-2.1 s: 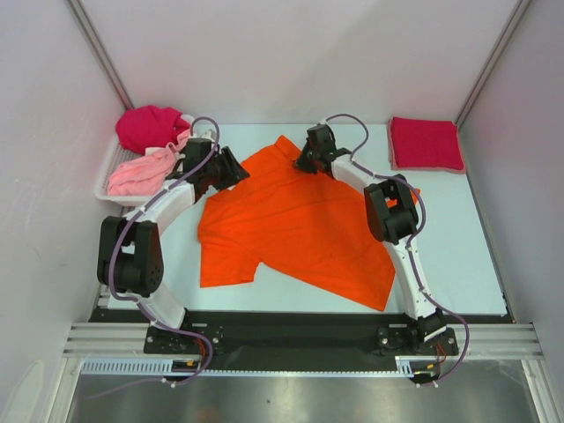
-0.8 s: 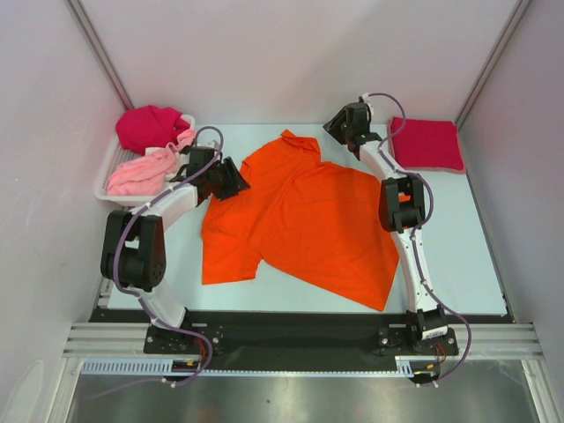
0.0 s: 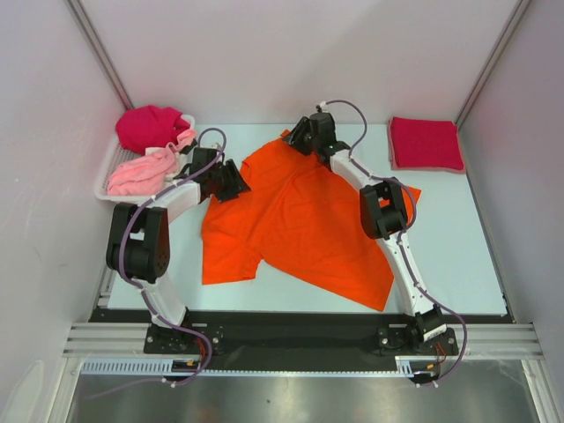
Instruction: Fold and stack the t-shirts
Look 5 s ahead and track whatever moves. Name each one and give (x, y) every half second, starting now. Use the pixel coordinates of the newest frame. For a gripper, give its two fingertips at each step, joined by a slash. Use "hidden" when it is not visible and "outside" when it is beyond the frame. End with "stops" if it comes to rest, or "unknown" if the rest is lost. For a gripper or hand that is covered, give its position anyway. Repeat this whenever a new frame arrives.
robot's left gripper: (238, 195)/(249, 190) (239, 194)/(250, 188) (239, 197)/(250, 191) (238, 195)/(250, 189) (229, 183)/(246, 179) (210, 202)/(228, 198) (190, 232)/(203, 225) (193, 232)/(207, 225) (198, 233)/(211, 227) (202, 232)/(211, 228) (203, 233)/(208, 231)
robot's right gripper: (285, 140)/(292, 145) (290, 150)/(294, 153) (302, 143)/(305, 146) (320, 131)/(325, 136) (314, 125)/(320, 129) (334, 170)/(348, 175) (357, 267)/(373, 275) (363, 294)/(379, 309) (370, 294)/(385, 311) (372, 300)/(385, 317) (374, 300)/(383, 314)

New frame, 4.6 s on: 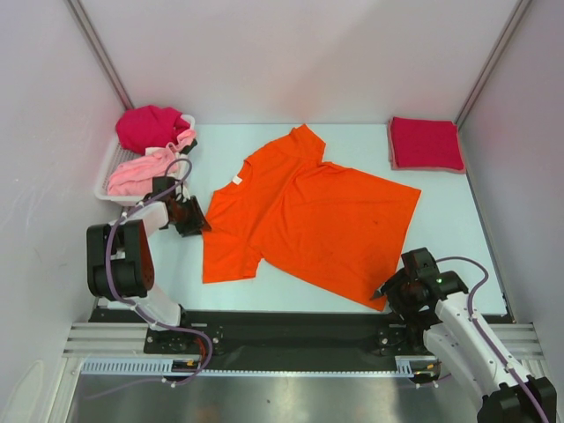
orange t-shirt: (308, 219) (308, 219) (308, 219) (308, 219) (308, 219) (307, 218) (306, 218) (312, 210) (317, 203) stops
robot's left gripper: (202, 232)/(210, 228) (202, 232)/(206, 230) (201, 231)/(206, 229) (199, 233)/(210, 227) (207, 231)/(209, 230) (205, 230)/(205, 230) (203, 222)/(203, 222) (210, 200)/(210, 200) (222, 181)/(222, 181) (230, 173)/(230, 173) (233, 174)/(233, 174)
robot's right gripper: (372, 299)/(385, 316) (375, 302)/(382, 312) (376, 305)/(382, 313) (376, 306)/(381, 313) (378, 310)/(378, 310) (378, 309)/(378, 309) (379, 303)/(379, 303) (385, 289)/(385, 289) (389, 275)/(389, 275) (390, 267)/(390, 267) (391, 261)/(391, 261)

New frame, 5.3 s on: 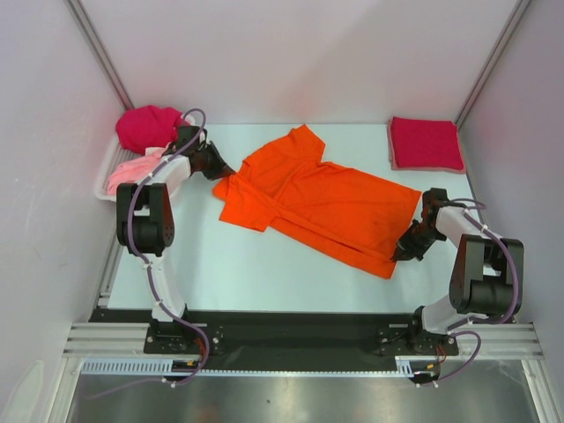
robot's left gripper: (233, 172)/(233, 172) (234, 168)/(234, 168) (236, 167)/(236, 167) (235, 168)/(238, 164) (218, 170)/(233, 163) (222, 219)/(236, 213) (216, 218)/(226, 212) (220, 210)/(228, 206) (225, 210)/(227, 209) (227, 210)/(227, 210) (234, 177)/(234, 177)
robot's right gripper: (394, 259)/(394, 259) (395, 252)/(395, 252) (395, 252)/(395, 252) (393, 249)/(396, 251) (395, 221)/(416, 236) (335, 241)/(353, 248) (272, 236)/(284, 240) (257, 228)/(270, 233) (260, 220)/(270, 225) (266, 223)/(268, 223) (264, 210)/(264, 210)

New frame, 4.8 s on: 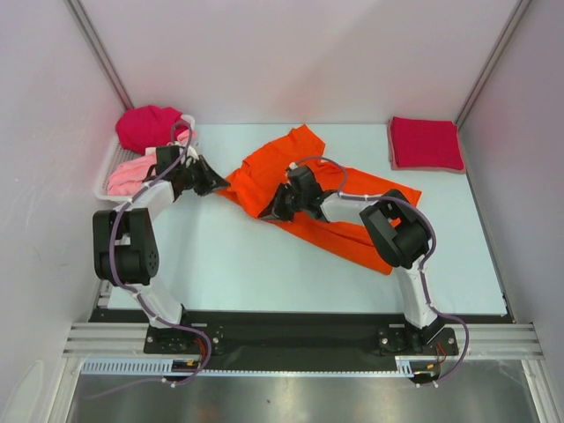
robot's left gripper: (230, 184)/(230, 184) (252, 165)/(252, 165) (258, 153)/(258, 153) (265, 146)/(265, 146) (274, 150)/(274, 150) (277, 150)/(277, 150) (274, 154)/(278, 149) (248, 159)/(260, 152) (213, 206)/(226, 198) (212, 191)/(223, 182) (217, 192)/(227, 182)
robot's right gripper: (261, 217)/(261, 217) (274, 190)/(274, 190) (282, 186)/(282, 186) (285, 184)/(285, 185) (287, 183)/(288, 184) (288, 184)/(290, 185) (296, 185)/(299, 189) (321, 184)/(330, 192) (356, 246)/(370, 259) (371, 257)/(381, 275) (373, 249)/(382, 267)

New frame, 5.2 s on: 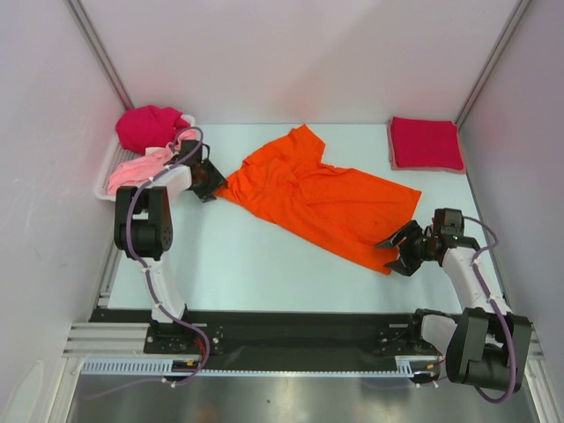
robot's left gripper: (216, 197)/(226, 187) (218, 191)/(221, 188) (220, 189)/(222, 189) (221, 189)/(222, 189) (220, 190)/(221, 189) (215, 197)/(216, 196) (207, 209)/(216, 202) (210, 200)/(217, 195) (207, 192)/(214, 188) (221, 202)/(221, 202) (215, 206)/(215, 206)
robot's right gripper: (376, 246)/(385, 264) (386, 257)/(395, 274) (385, 262)/(394, 278) (384, 262)/(392, 276) (388, 273)/(388, 273) (395, 276)/(395, 276) (394, 274)/(399, 281) (395, 267)/(404, 277) (394, 265)/(403, 277) (396, 257)/(407, 271) (388, 252)/(396, 261)

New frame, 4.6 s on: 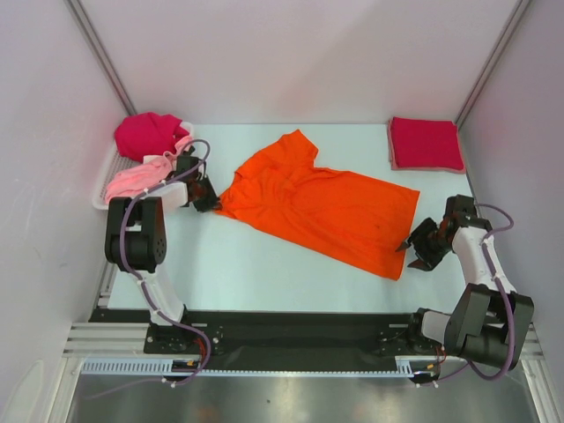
robot's left gripper: (219, 207)/(220, 207) (215, 206)/(215, 206) (209, 201)/(212, 199) (226, 164)/(237, 159) (245, 143)/(255, 140) (256, 151)/(264, 148) (262, 151)/(268, 148) (267, 150)/(269, 149) (267, 146)/(268, 146) (268, 146)/(268, 146) (261, 148)/(261, 148)
robot's right gripper: (398, 250)/(409, 264) (387, 257)/(394, 265) (389, 249)/(400, 264) (397, 220)/(410, 238) (410, 199)/(422, 215) (412, 191)/(424, 203) (412, 191)/(424, 202) (413, 187)/(422, 196) (411, 187)/(420, 194) (414, 193)/(414, 193) (420, 190)/(420, 190)

